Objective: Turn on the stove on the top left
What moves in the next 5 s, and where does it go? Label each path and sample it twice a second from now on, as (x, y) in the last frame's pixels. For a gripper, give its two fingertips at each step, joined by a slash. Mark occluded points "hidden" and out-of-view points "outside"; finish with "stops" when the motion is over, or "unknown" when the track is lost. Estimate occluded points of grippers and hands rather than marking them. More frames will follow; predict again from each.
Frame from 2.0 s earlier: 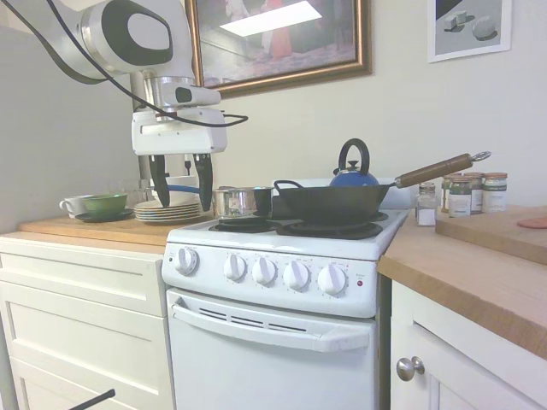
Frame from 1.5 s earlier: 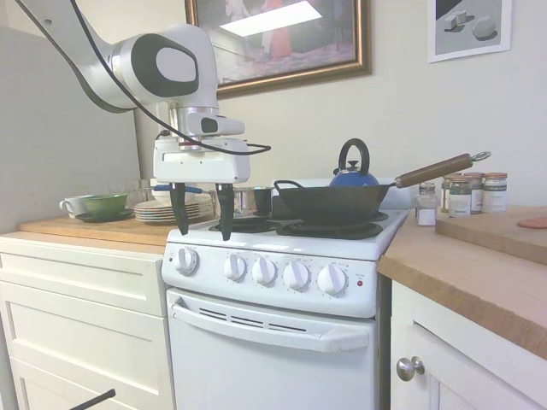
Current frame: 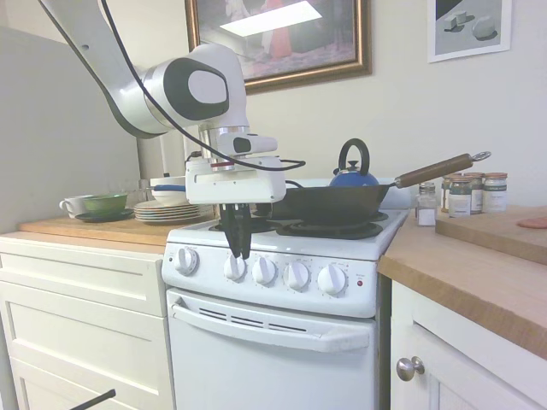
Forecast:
gripper: (242, 253)/(239, 253) (247, 254)/(247, 254) (250, 253)/(250, 253) (256, 255)/(256, 255) (260, 256)/(260, 256) (256, 258)/(256, 258) (256, 260)/(256, 260) (259, 256)/(259, 256) (264, 254)/(264, 254) (265, 262)/(265, 262) (264, 260)/(264, 260)

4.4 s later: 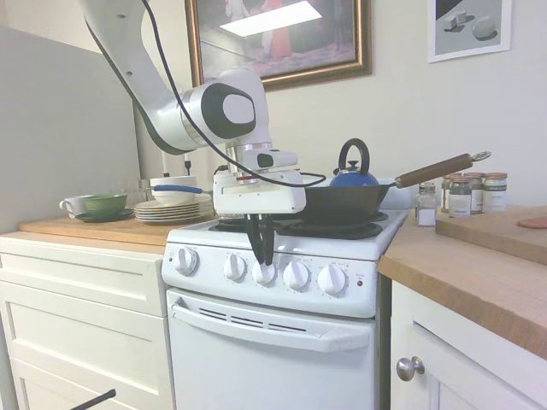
gripper: (264, 259)/(264, 259) (265, 260)/(265, 260) (255, 259)/(255, 259) (254, 260)/(254, 260) (254, 259)/(254, 259) (254, 266)/(254, 266) (255, 269)/(255, 269) (256, 272)/(256, 272) (256, 274)/(256, 274) (254, 272)/(254, 272) (249, 265)/(249, 265)

